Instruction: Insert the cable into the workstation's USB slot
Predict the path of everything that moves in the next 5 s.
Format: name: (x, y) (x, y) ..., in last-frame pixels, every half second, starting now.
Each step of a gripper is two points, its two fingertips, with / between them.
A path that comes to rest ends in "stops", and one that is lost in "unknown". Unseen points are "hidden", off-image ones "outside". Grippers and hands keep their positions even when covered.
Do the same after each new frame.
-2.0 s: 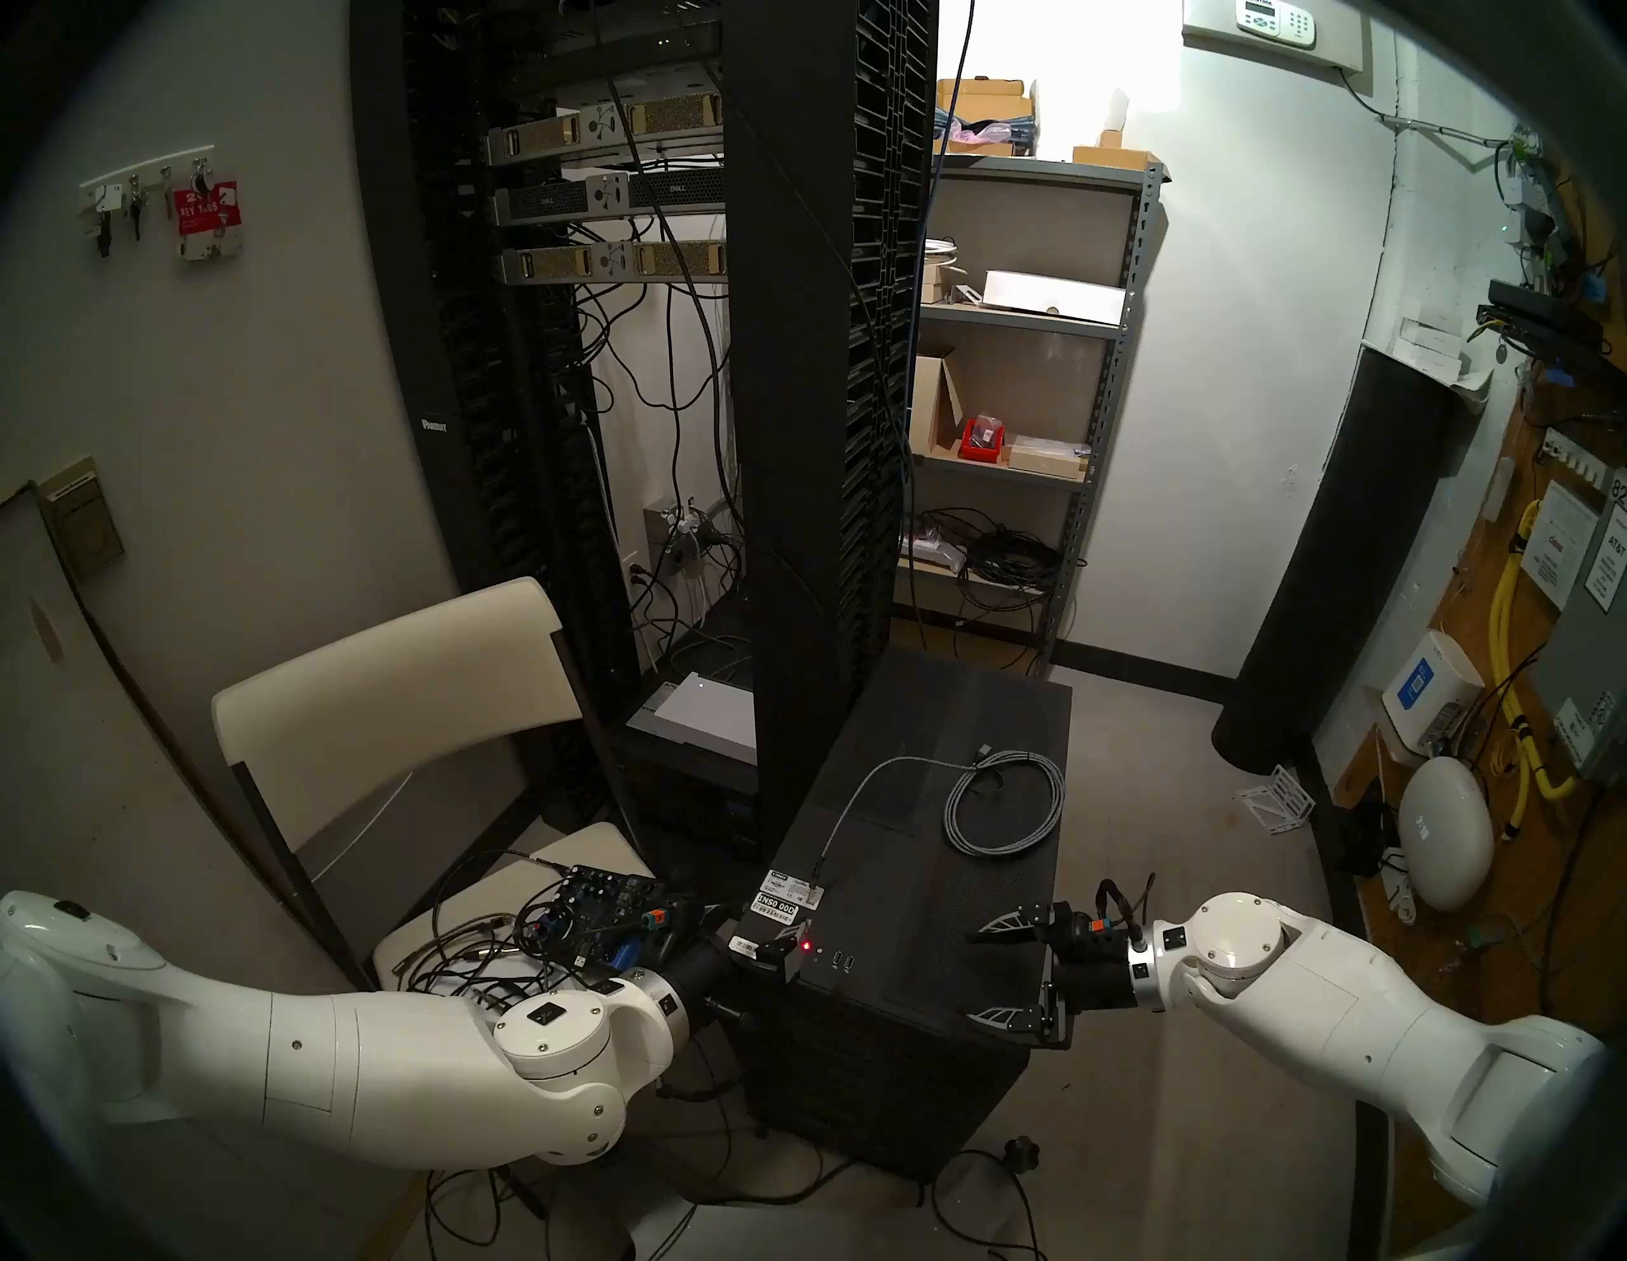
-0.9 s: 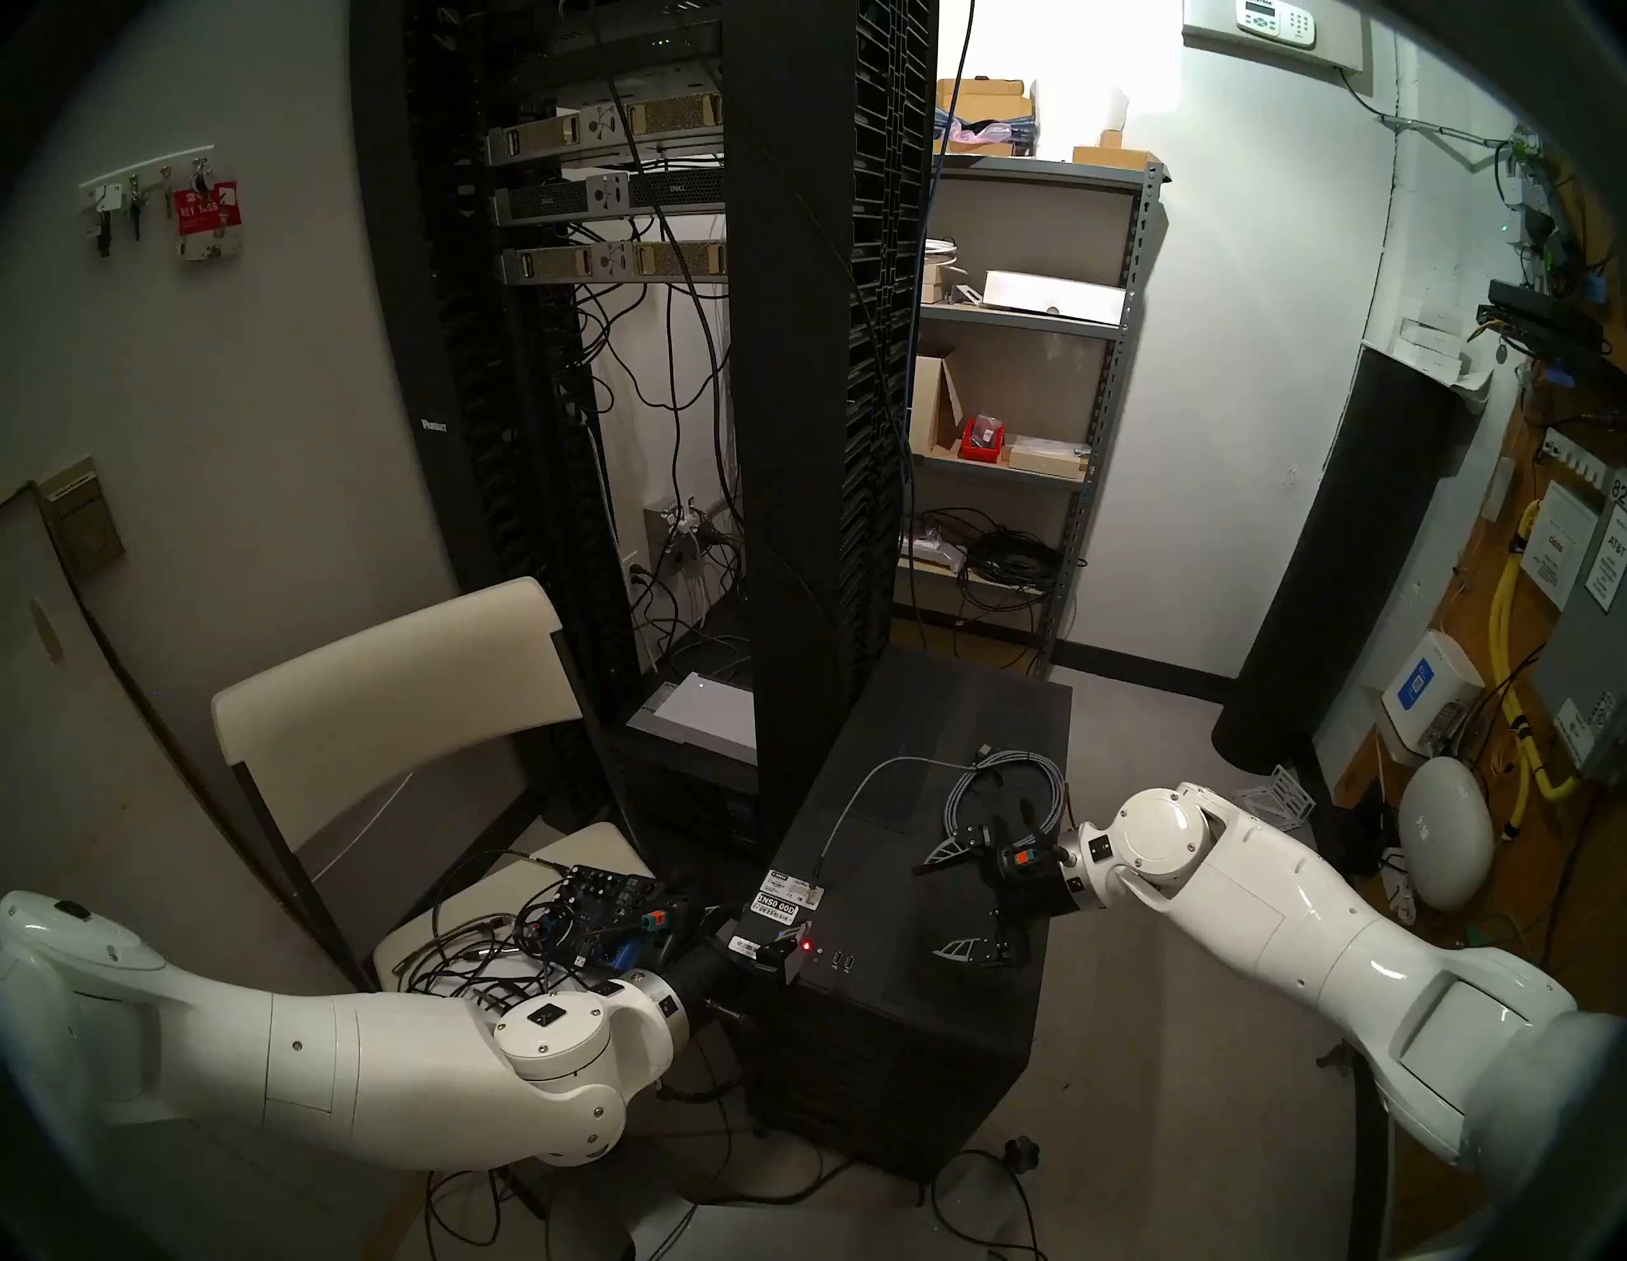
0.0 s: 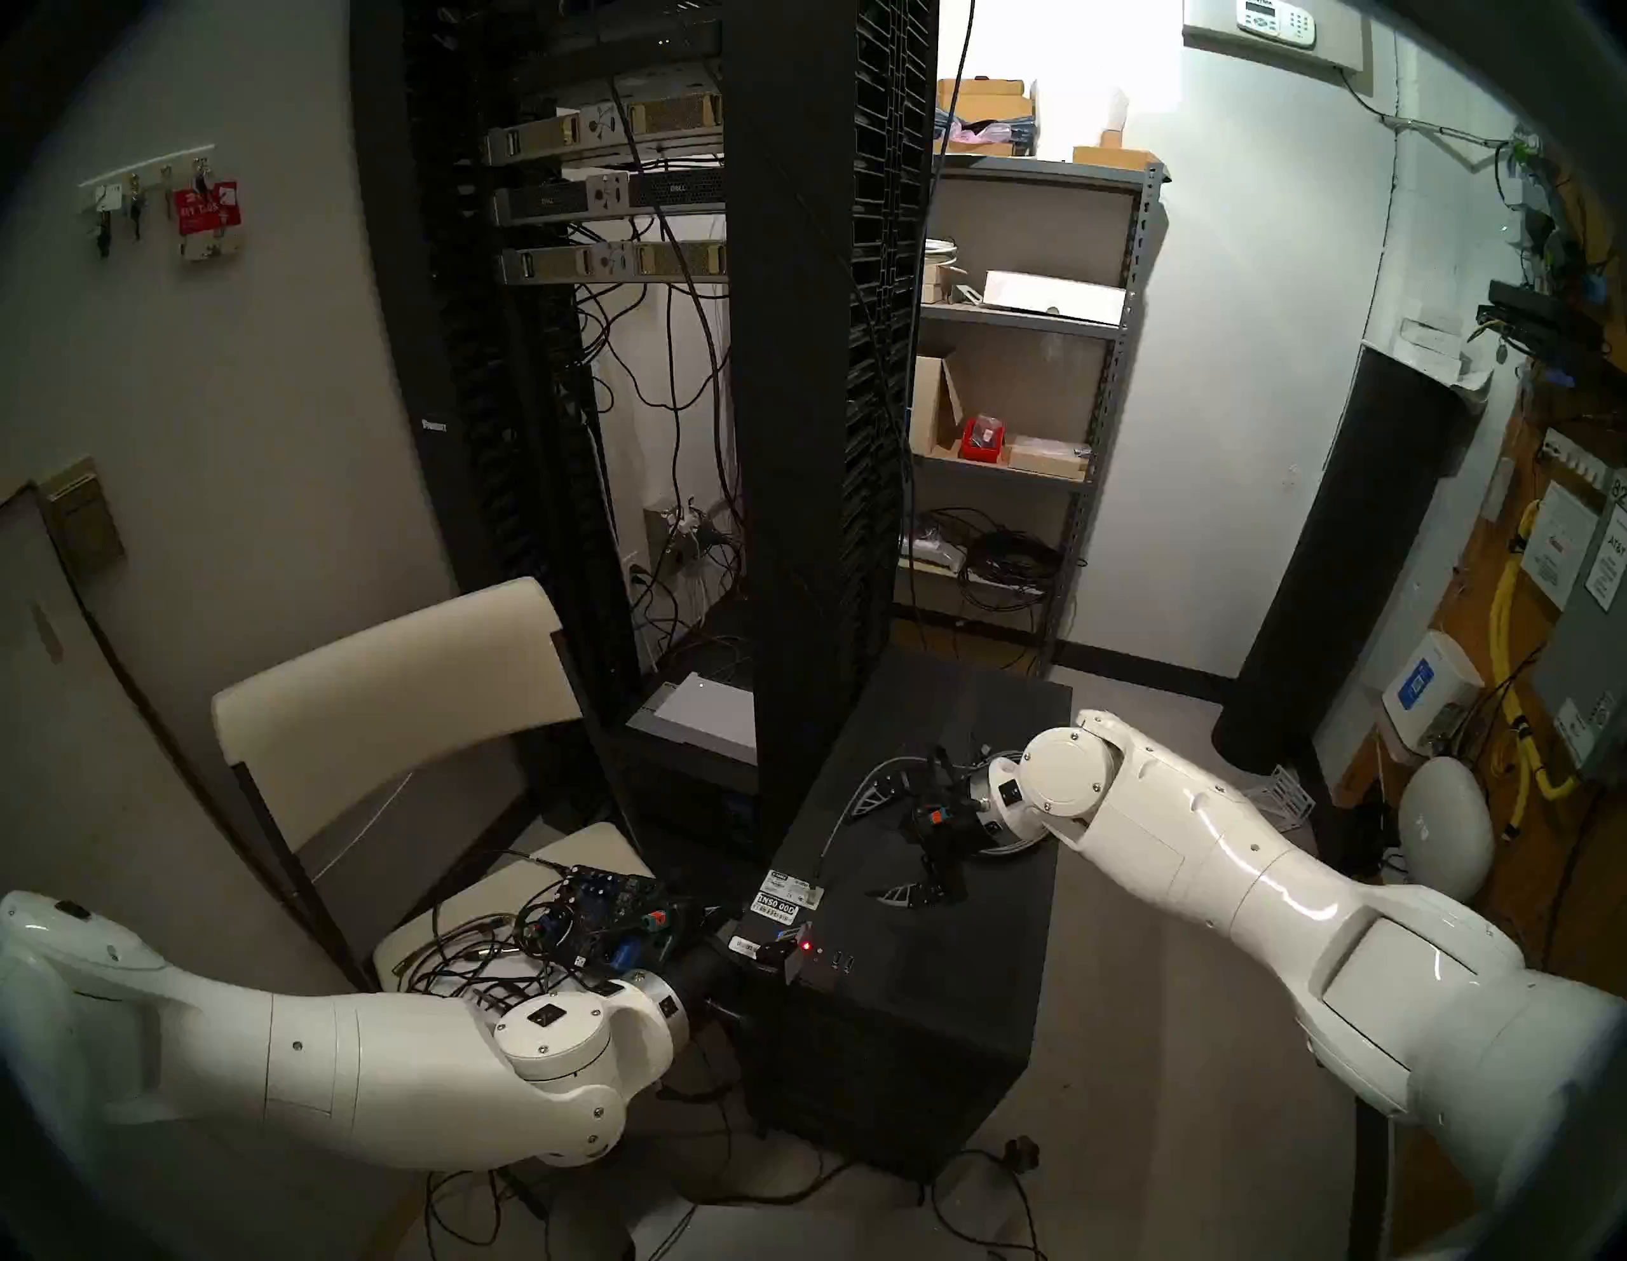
gray coiled USB cable: (971, 798) (971, 798) (971, 798) (971, 798) (971, 799) (972, 802) (980, 803) (996, 800) (1012, 798) (1015, 809) (1019, 820)
robot's right gripper: (861, 825)/(880, 892) (852, 827)/(877, 890) (837, 809)/(862, 871) (836, 818)/(865, 877) (822, 832)/(843, 869) (824, 853)/(832, 868) (863, 861)/(864, 863) (902, 864)/(902, 866) (930, 842)/(929, 845) (929, 895)/(929, 898) (929, 897)/(928, 900)

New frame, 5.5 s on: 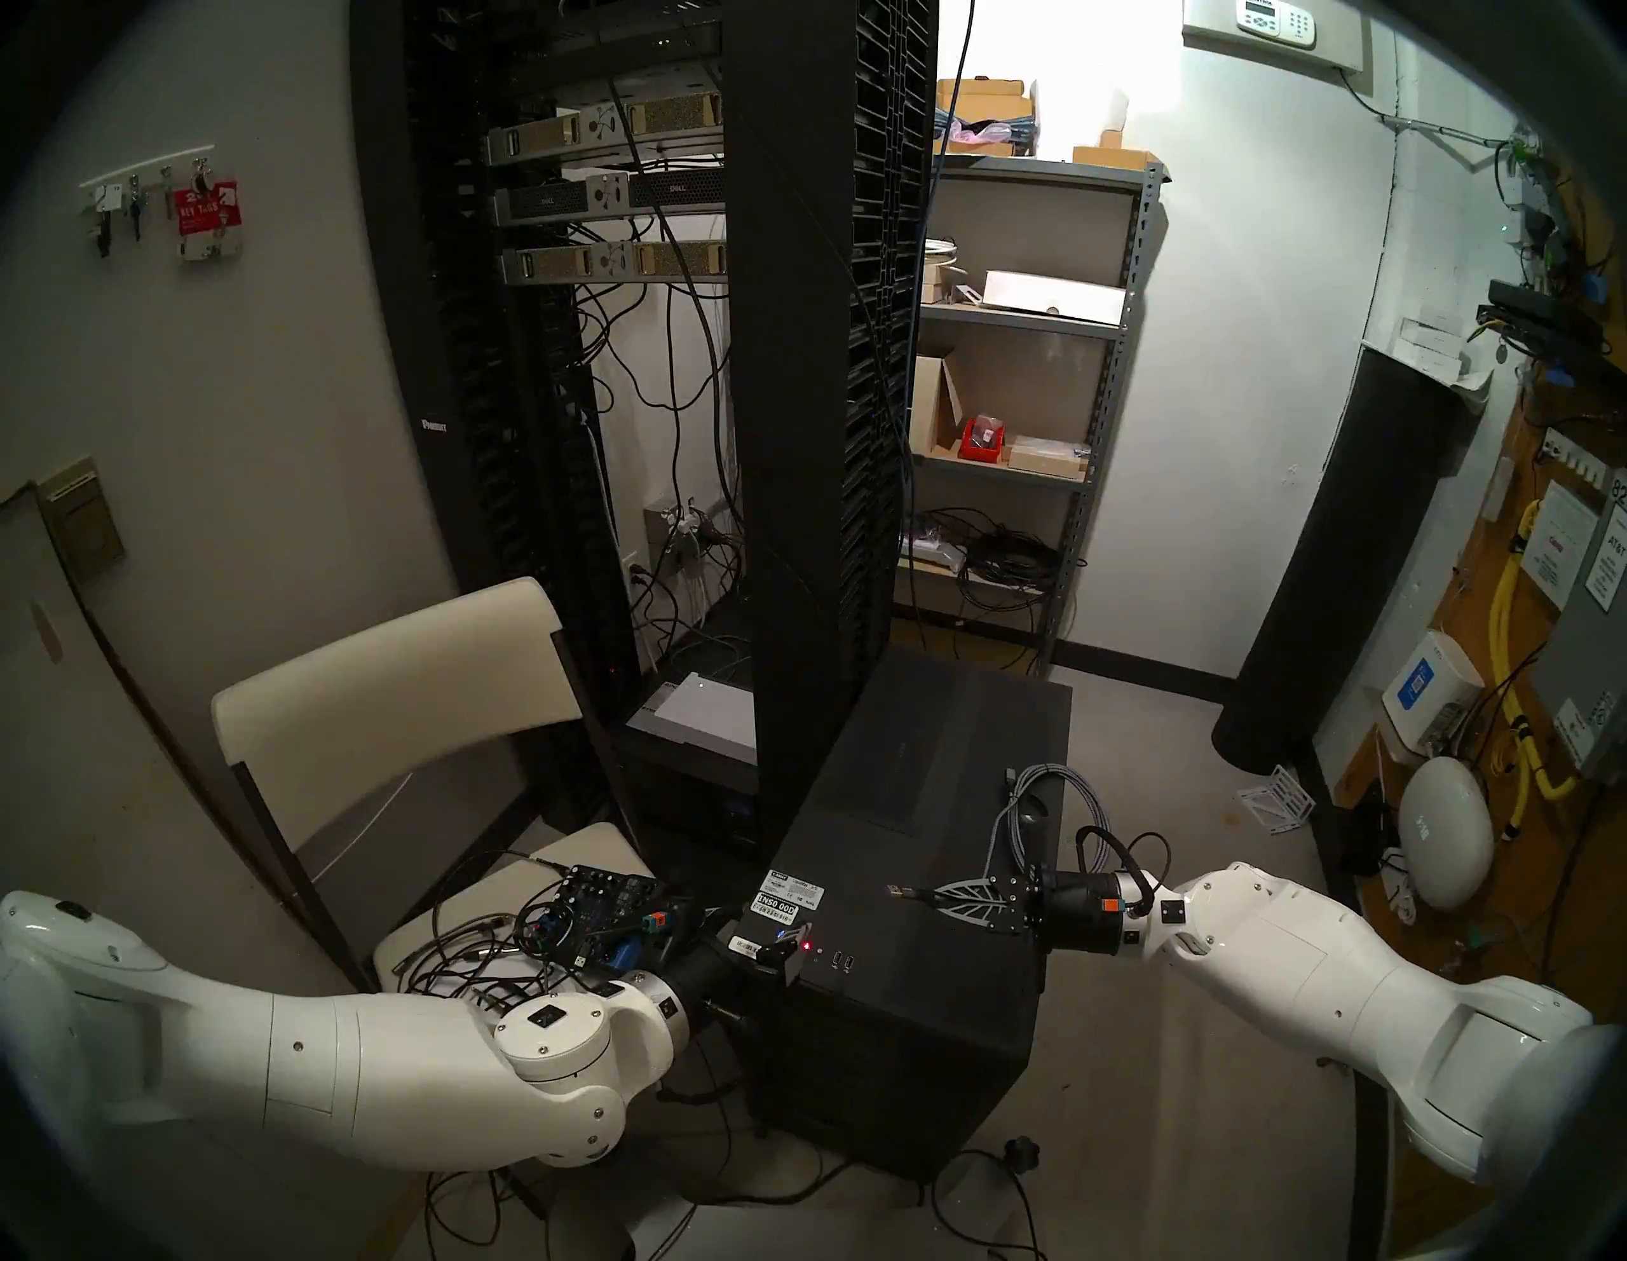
gray coiled USB cable: (1022, 831) (1028, 832) (1033, 846) (1035, 890) (1037, 953) (1039, 977) (1041, 975) (1045, 976) (1032, 978) stops
robot's left gripper: (740, 909)/(805, 922) (740, 909)/(804, 923) (740, 909)/(804, 923) (740, 909)/(805, 923) (740, 909)/(805, 923) (740, 909)/(805, 923) (741, 909)/(805, 923) (741, 909)/(805, 923) (741, 909)/(805, 923) (741, 909)/(805, 923) (763, 885)/(827, 916)
robot's right gripper: (935, 897)/(935, 900) (952, 880)/(952, 883) (957, 865)/(957, 868) (956, 853)/(956, 856) (943, 835)/(943, 838) (948, 823)/(948, 826) (953, 838)/(953, 841) (970, 827)/(970, 830) (939, 858)/(940, 861) (909, 876)/(909, 878) (894, 875)/(894, 877)

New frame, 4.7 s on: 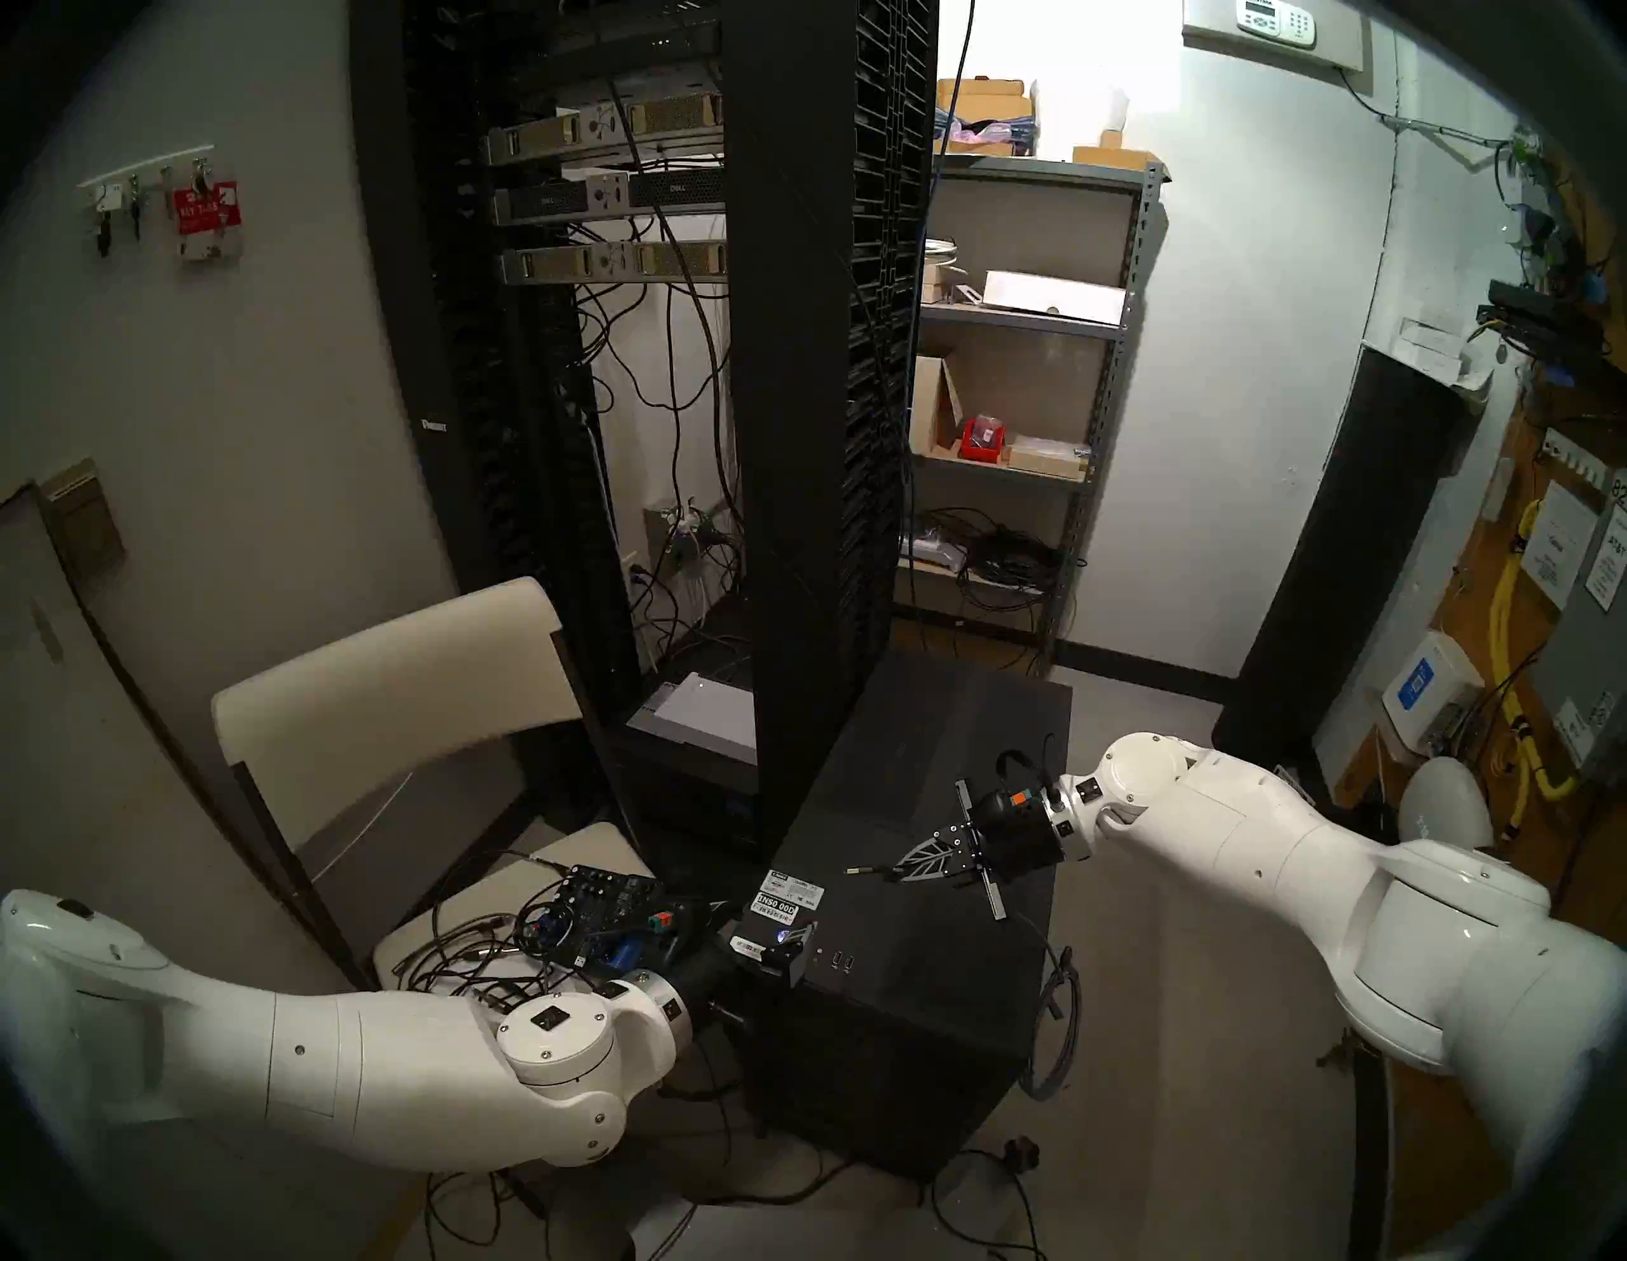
robot's left gripper: (745, 904)/(810, 921) (773, 875)/(834, 918) (773, 827)/(822, 886) (804, 844)/(847, 910) (828, 871)/(841, 893) (827, 867)/(847, 902) (826, 862)/(844, 892) (823, 860)/(842, 890) (817, 860)/(837, 893) stops
robot's right gripper: (901, 876)/(902, 878) (889, 876)/(889, 878) (877, 877)/(878, 879) (873, 882)/(874, 884) (866, 882)/(867, 884) (856, 874)/(857, 876) (854, 877)/(854, 880) (859, 891)/(860, 893) (867, 890)/(868, 892) (856, 882)/(857, 885) (852, 882)/(853, 885)

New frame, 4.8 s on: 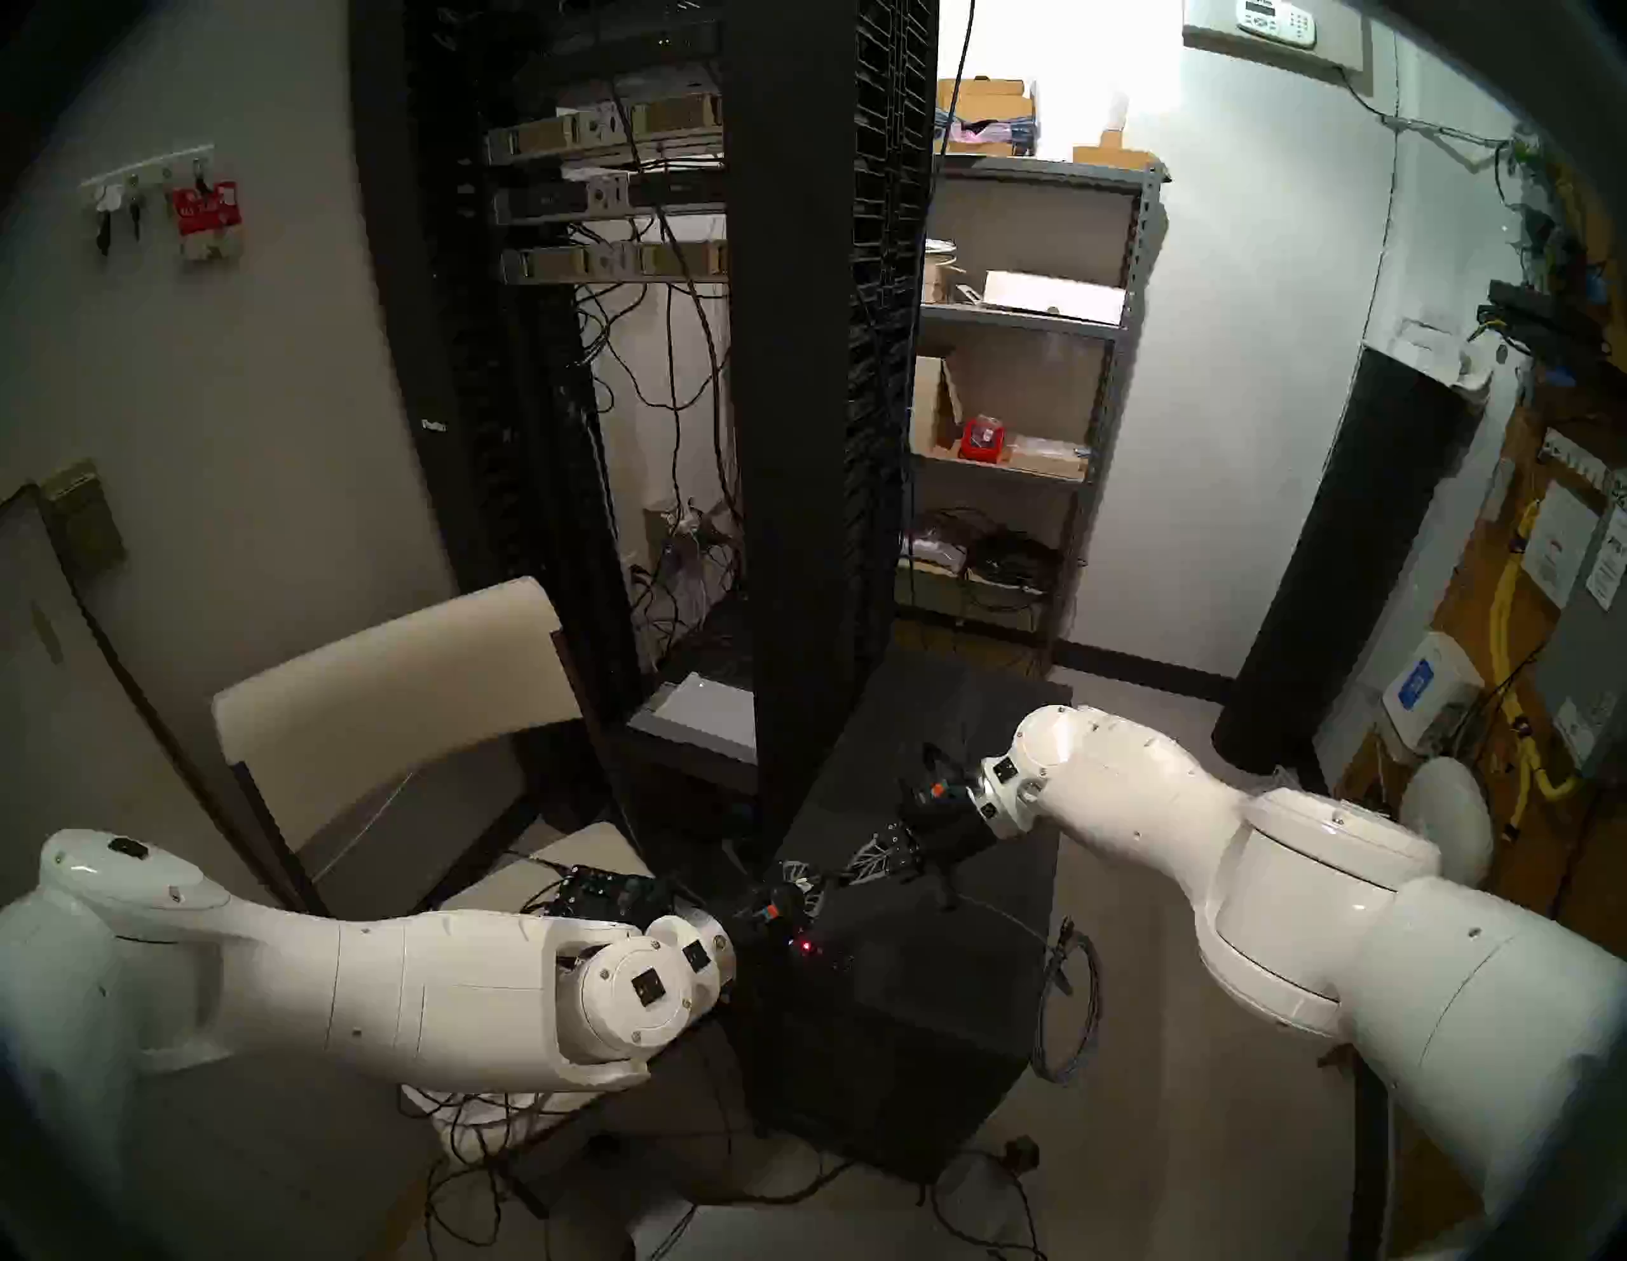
robot's left gripper: (811, 860)/(829, 893) (819, 882)/(823, 889) (825, 886)/(829, 893) (831, 898)/(837, 904) (825, 910)/(829, 914) (825, 903)/(829, 907) (822, 883)/(825, 886) stops
robot's right gripper: (851, 882)/(852, 885) (853, 880)/(854, 882) (851, 880)/(852, 882) (855, 890)/(856, 893) (849, 889)/(854, 900) (839, 885)/(852, 911) (849, 886)/(863, 917) (858, 893)/(869, 923) (866, 913)/(871, 938) (876, 903)/(878, 918) (850, 883)/(850, 893)

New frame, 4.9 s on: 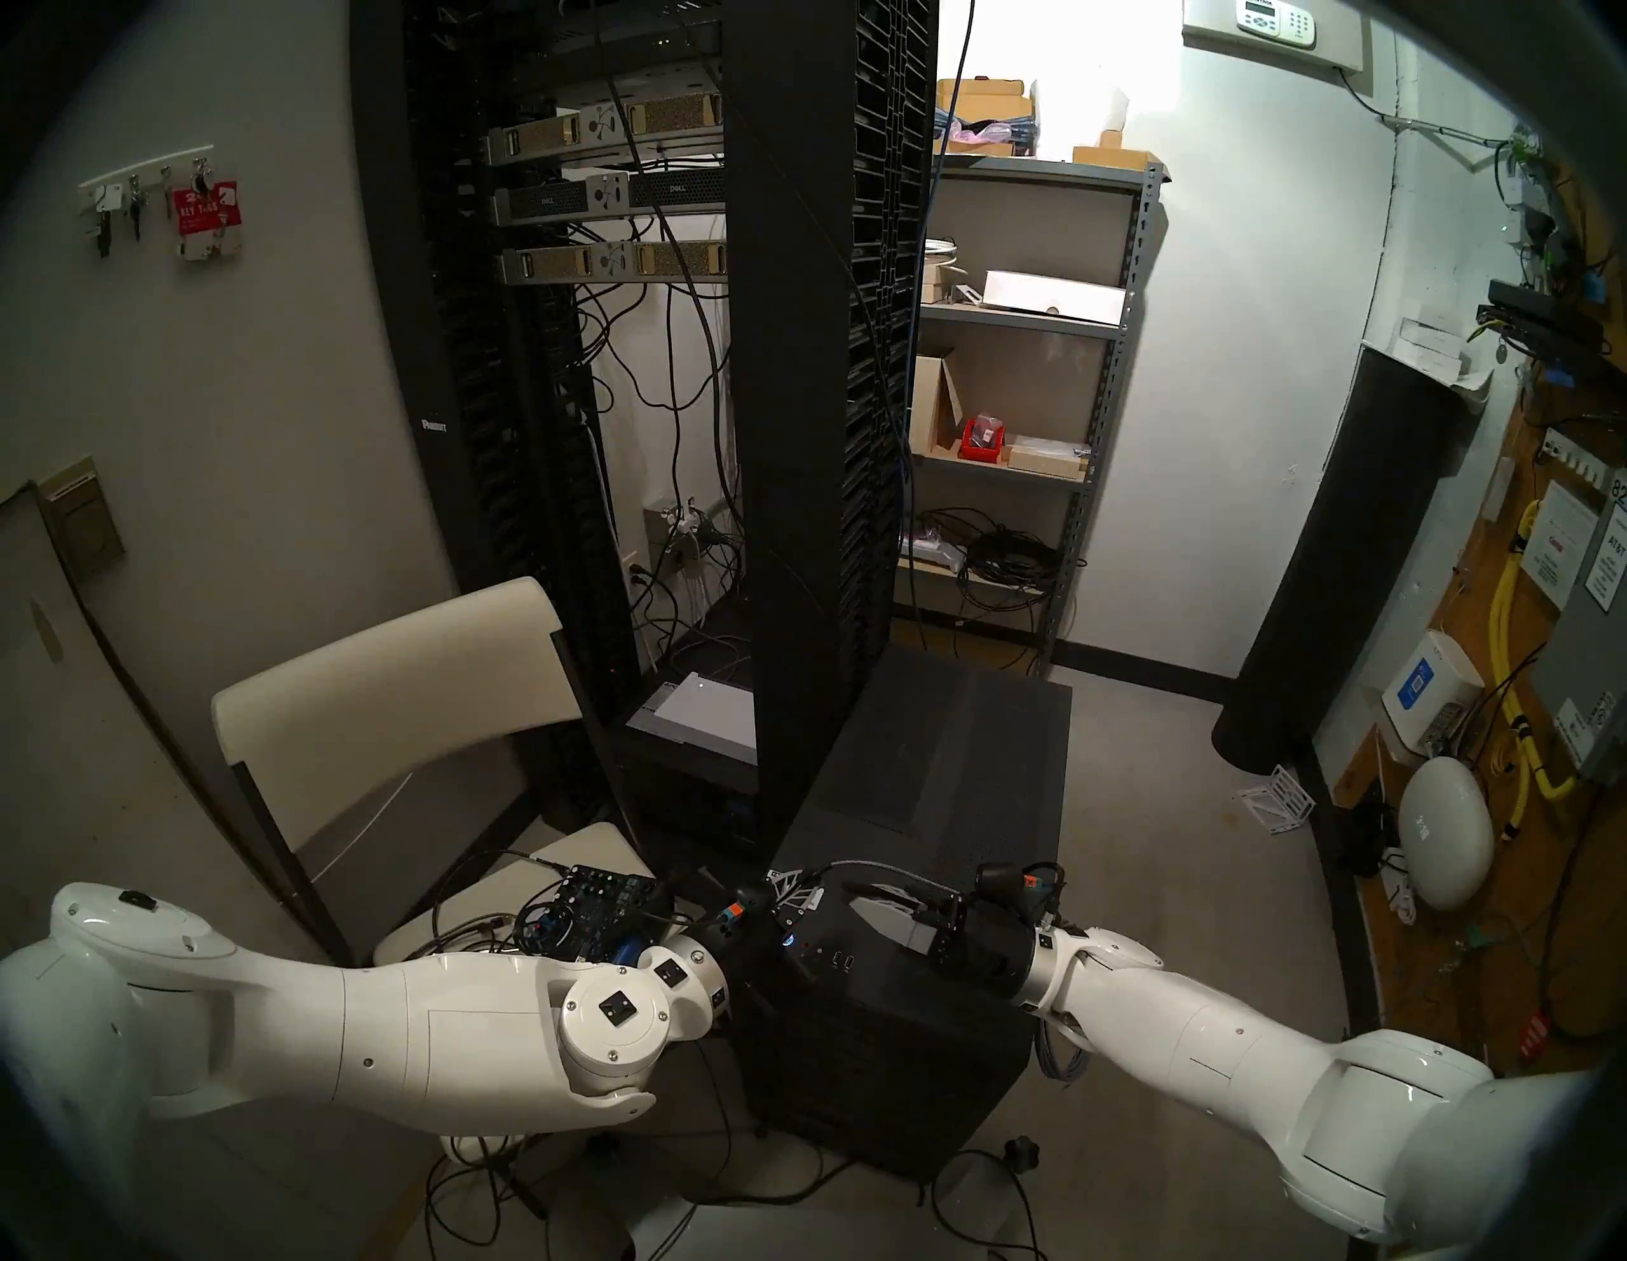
robot's left gripper: (813, 875)/(817, 878) (814, 875)/(818, 878) (810, 878)/(814, 882) (808, 879)/(812, 882) (822, 883)/(826, 886) (819, 878)/(823, 881) (820, 877)/(823, 880) (818, 885)/(822, 888) (812, 904)/(826, 916) (773, 916)/(823, 959) (759, 912)/(812, 957)
robot's right gripper: (854, 888)/(854, 900) (847, 876)/(844, 883) (840, 870)/(836, 876) (825, 877)/(820, 883) (822, 853)/(816, 859) (815, 853)/(811, 859) (812, 857)/(811, 859) (809, 867)/(808, 868) (802, 878)/(802, 879) (795, 891)/(794, 893) (813, 921)/(812, 922)

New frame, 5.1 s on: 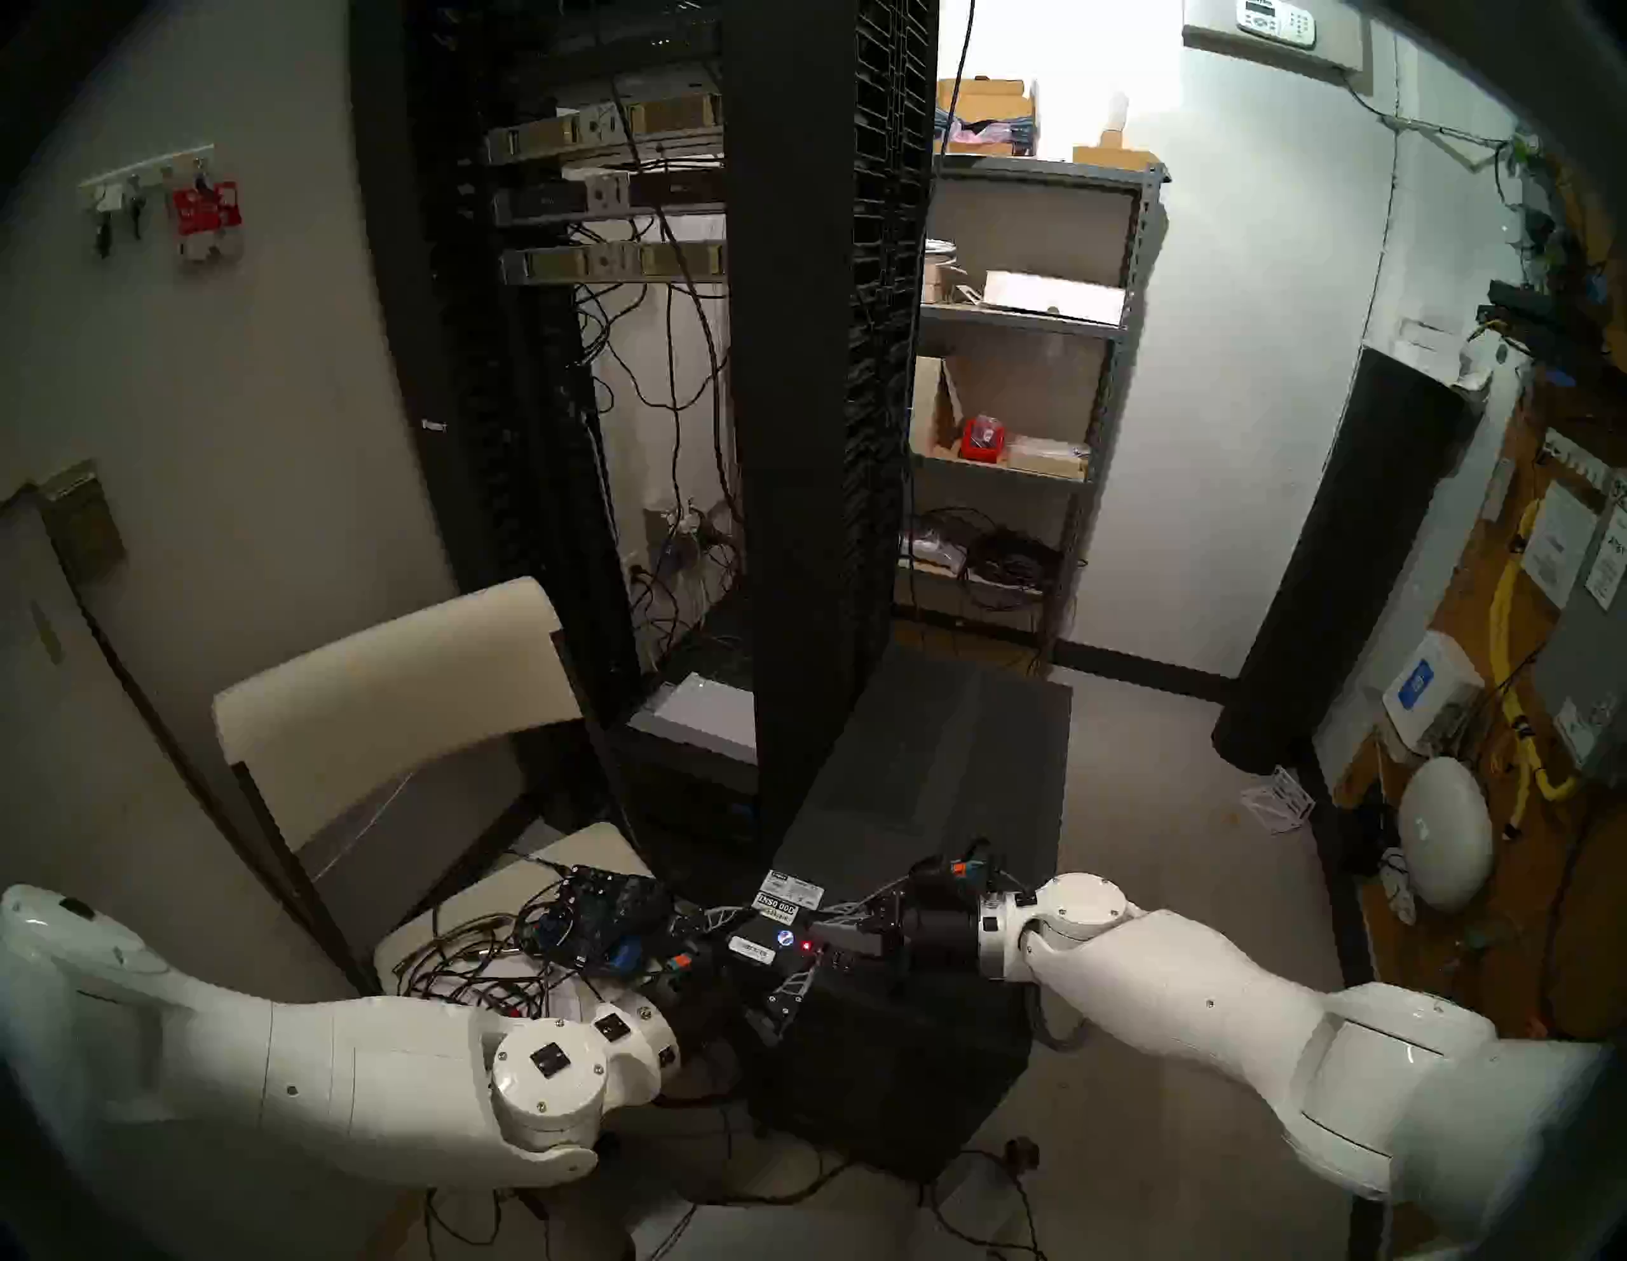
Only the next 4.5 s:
gray coiled USB cable: (1017, 948) (1022, 961) (1017, 984) stops
robot's right gripper: (815, 922)/(814, 924) (834, 937)/(834, 940) (842, 945)/(842, 947) (836, 957)/(836, 959) (838, 943)/(837, 946) (843, 940)/(842, 942) (838, 941)/(837, 943) (832, 941)/(831, 944) (839, 943)/(838, 945) (846, 934)/(846, 937)

